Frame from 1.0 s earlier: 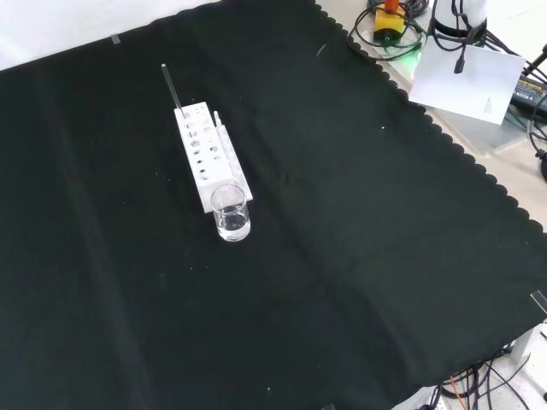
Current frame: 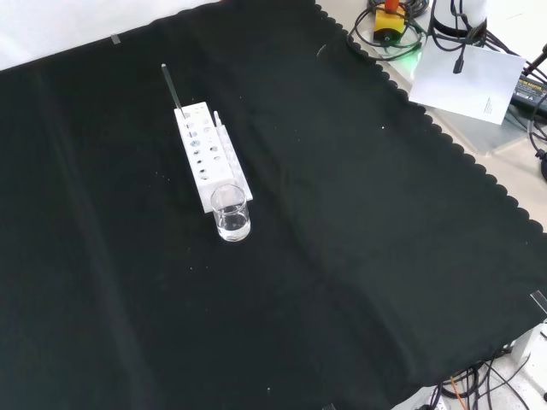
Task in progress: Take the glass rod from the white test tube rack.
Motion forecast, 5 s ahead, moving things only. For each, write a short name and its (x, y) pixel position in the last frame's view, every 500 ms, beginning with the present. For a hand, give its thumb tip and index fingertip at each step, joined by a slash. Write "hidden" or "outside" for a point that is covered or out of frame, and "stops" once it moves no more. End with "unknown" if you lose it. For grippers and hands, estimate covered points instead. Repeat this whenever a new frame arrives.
white five-fingered robot hand: outside outside outside outside outside (151, 26)/(92, 14) (159, 37)/(104, 29) (168, 53)/(115, 48) (174, 66)/(123, 62) (176, 73)/(129, 71) (176, 73)/(144, 76)

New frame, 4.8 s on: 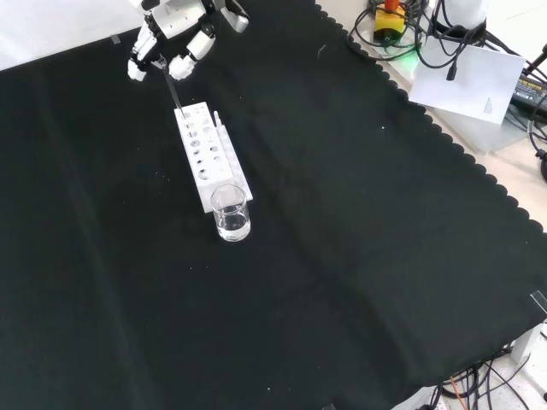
glass rod: (179, 107) (179, 107) (181, 107) (182, 107) (181, 105) (180, 92) (181, 74) (184, 64) (194, 80) (201, 102) (200, 104)
white five-fingered robot hand: (176, 73)/(138, 77) (175, 72)/(151, 75) (177, 74)/(158, 78) (178, 76)/(164, 81) (177, 73)/(164, 78) (177, 56)/(164, 62) (181, 32)/(167, 38) (189, 16)/(173, 22) (202, 28)/(186, 34) (210, 50)/(195, 56) (209, 52)/(194, 58)

